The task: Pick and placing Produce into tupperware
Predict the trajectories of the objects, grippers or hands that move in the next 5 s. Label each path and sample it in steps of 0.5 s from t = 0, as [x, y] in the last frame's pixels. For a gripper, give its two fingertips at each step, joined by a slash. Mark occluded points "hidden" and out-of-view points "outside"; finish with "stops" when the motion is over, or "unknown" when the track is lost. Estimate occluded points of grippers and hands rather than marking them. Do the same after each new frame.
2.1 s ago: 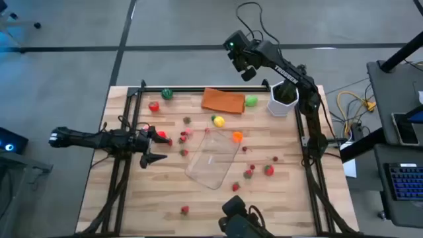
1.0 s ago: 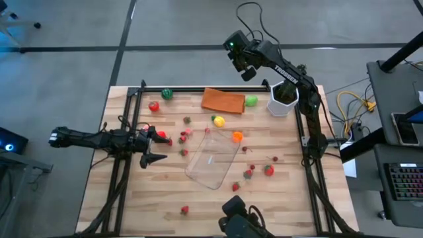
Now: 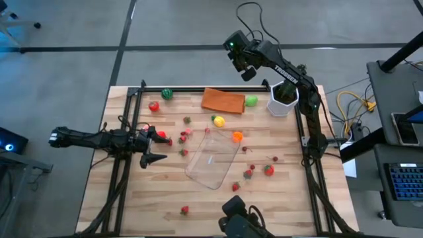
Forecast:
robot's right gripper: [232, 59]/[234, 63] [232, 59]/[234, 63] [219, 57]/[222, 60] [210, 62]/[214, 59] [224, 83]/[228, 79] [236, 93]/[241, 90] [239, 105]/[240, 101] [250, 104]/[252, 94] [254, 105]/[256, 95] [252, 105]/[254, 96] [254, 109]/[256, 100]

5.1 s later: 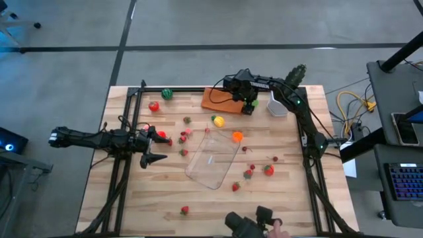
light green fruit: [252, 102] [252, 102] [252, 102] [243, 111] [234, 121] [224, 131] [213, 144] [206, 153] stops
robot's left gripper: [171, 144]/[169, 157] [171, 144]/[169, 157] [171, 144]/[169, 157] [171, 144]/[169, 157] [171, 144]/[169, 157] [171, 144]/[169, 157] [171, 143]/[169, 157] [170, 140]/[166, 149] [166, 136]/[158, 141] [160, 115]/[157, 124] [141, 111]/[153, 119]
robot's right gripper: [253, 109]/[256, 100] [252, 107]/[254, 99] [252, 108]/[254, 100] [250, 115]/[253, 108] [240, 119]/[245, 112] [225, 143]/[227, 132] [221, 142]/[225, 128] [219, 130]/[226, 117] [219, 129]/[227, 115] [220, 128]/[227, 115] [221, 122]/[228, 109]

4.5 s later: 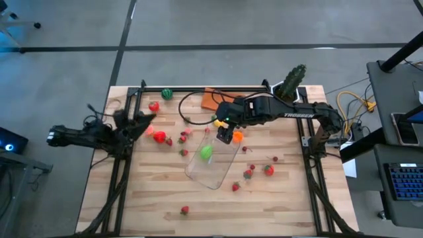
pink peach: [149, 130] [149, 130] [149, 130] hidden [149, 130] [149, 130] [149, 130] hidden [186, 129] [193, 146] [203, 159]
robot's left gripper: [160, 115]/[157, 124] [141, 111]/[153, 119] [137, 128]/[152, 133] [134, 120]/[149, 122] [138, 123]/[151, 127] [141, 127]/[153, 132] [144, 128]/[153, 132] [147, 127]/[155, 130] [175, 121]/[179, 126] [198, 145]/[198, 154] [201, 163]/[201, 172]
robot's right gripper: [220, 128]/[227, 115] [221, 122]/[228, 109] [222, 116]/[229, 104] [222, 116]/[229, 103] [222, 116]/[229, 103] [222, 116]/[229, 103] [222, 116]/[229, 103] [222, 116]/[229, 103] [224, 112]/[232, 100] [235, 120]/[246, 109] [245, 143]/[258, 133]

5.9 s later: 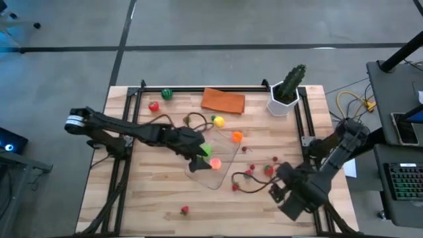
large red strawberry: [268, 170] hidden hidden hidden hidden hidden hidden [229, 149] stops
robot's left gripper: [207, 155]/[211, 167] [198, 154]/[198, 164] [196, 154]/[195, 164] [196, 154]/[195, 164] [196, 154]/[195, 164] [181, 148]/[183, 159] [172, 143]/[175, 153] [178, 147]/[182, 157] [181, 149]/[184, 160] stops
robot's right gripper: [276, 181]/[291, 171] [272, 176]/[286, 169] [264, 173]/[275, 163] [263, 174]/[271, 166] [264, 173]/[270, 167] [237, 159]/[242, 153] [222, 155]/[228, 143] [257, 154]/[271, 147] [269, 160]/[283, 157] [271, 157]/[282, 154] [273, 159]/[281, 157]

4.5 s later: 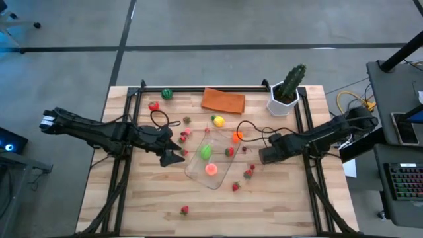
dark red cherry: hidden hidden [274, 163] [274, 163] hidden hidden hidden hidden hidden [217, 165] [217, 164]
robot's left gripper: [181, 149]/[185, 159] [181, 149]/[185, 159] [181, 149]/[185, 159] [181, 150]/[185, 159] [181, 150]/[185, 159] [181, 150]/[185, 159] [181, 150]/[185, 159] [181, 150]/[185, 160] [181, 151]/[184, 161] [179, 155]/[182, 165] [171, 150]/[178, 161]
robot's right gripper: [271, 157]/[282, 154] [273, 159]/[281, 157] [271, 161]/[276, 159] [269, 162]/[277, 159] [271, 164]/[279, 160] [270, 165]/[276, 162] [273, 164]/[276, 162] [251, 161]/[253, 160] [221, 159]/[226, 153] [241, 143]/[249, 135] [256, 141]/[266, 136]

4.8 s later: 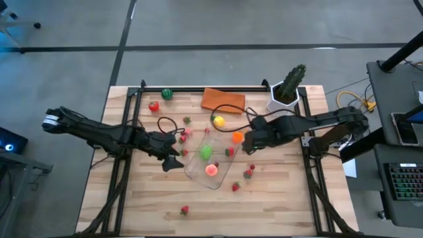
small red strawberry: [184, 153] [184, 153] hidden hidden hidden [185, 152] [194, 148] [198, 171] hidden hidden [196, 168]
robot's left gripper: [179, 155]/[184, 165] [180, 149]/[180, 161] [184, 149]/[183, 161] [184, 149]/[184, 160] [185, 151]/[185, 157] [187, 150]/[187, 155] [201, 143]/[201, 148] [204, 162]/[205, 170] [200, 154]/[201, 163] [188, 146]/[190, 154] [187, 146]/[189, 156]
robot's right gripper: [252, 140]/[261, 134] [256, 144]/[266, 139] [255, 144]/[264, 139] [255, 144]/[265, 139] [255, 144]/[264, 140] [255, 144]/[264, 140] [255, 144]/[264, 139] [255, 145]/[264, 139] [256, 161]/[264, 155] [250, 166]/[259, 163] [248, 169]/[257, 167]

